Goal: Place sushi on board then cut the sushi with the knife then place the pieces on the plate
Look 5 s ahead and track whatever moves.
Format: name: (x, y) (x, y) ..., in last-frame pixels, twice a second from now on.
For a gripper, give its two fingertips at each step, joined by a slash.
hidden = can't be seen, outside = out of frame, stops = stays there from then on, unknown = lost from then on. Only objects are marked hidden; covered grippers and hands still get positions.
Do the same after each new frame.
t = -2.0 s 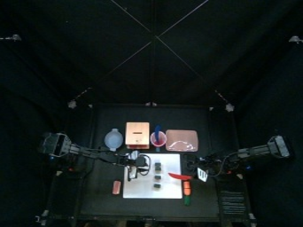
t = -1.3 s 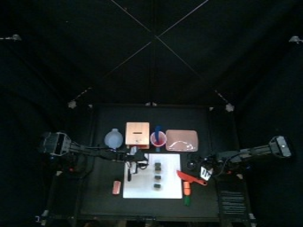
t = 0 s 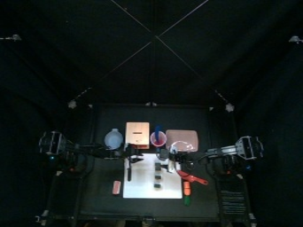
dark green sushi piece: (158, 165) (158, 165) (158, 165) (158, 165) (160, 162) (167, 152) (171, 141) stops
robot's right gripper: (160, 166)/(161, 156) (156, 167)/(157, 157) (156, 167)/(157, 157) (156, 167)/(157, 157) (157, 165)/(157, 160) (165, 155)/(167, 149) (169, 143)/(173, 138) (169, 143)/(173, 137) (161, 159)/(163, 151) (156, 175)/(156, 166) (156, 174)/(157, 165)

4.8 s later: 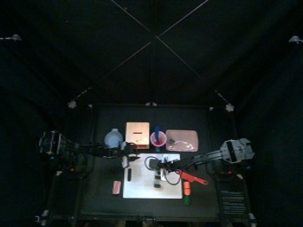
dark green sushi piece: (158, 169) (158, 170) (167, 159) (178, 143) (180, 139) stops
dark green sushi piece: (158, 178) (158, 178) (158, 178) (158, 178) (158, 178) (158, 178) (158, 178) (158, 178) (160, 174) (167, 163) (174, 153)
robot's right gripper: (156, 174)/(157, 165) (157, 174)/(157, 166) (160, 165)/(161, 159) (176, 143)/(179, 139) (177, 141)/(180, 138) (176, 142)/(181, 137) (170, 150)/(174, 143) (161, 178)/(161, 169) (157, 182)/(157, 173) (155, 181)/(156, 175) (170, 156)/(173, 151)

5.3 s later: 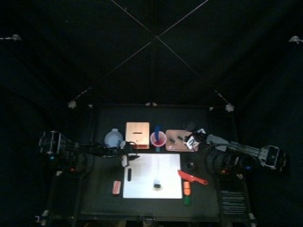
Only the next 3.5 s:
dark green sushi piece: (157, 186) (157, 186) (157, 186) (157, 186) (157, 186) (157, 186) (157, 185) (175, 152)
robot's right gripper: (183, 141)/(186, 138) (182, 146)/(187, 141) (179, 145)/(185, 140) (168, 169)/(169, 160) (159, 190)/(160, 180) (156, 191)/(156, 181) (157, 185)/(157, 179) (174, 149)/(177, 144)

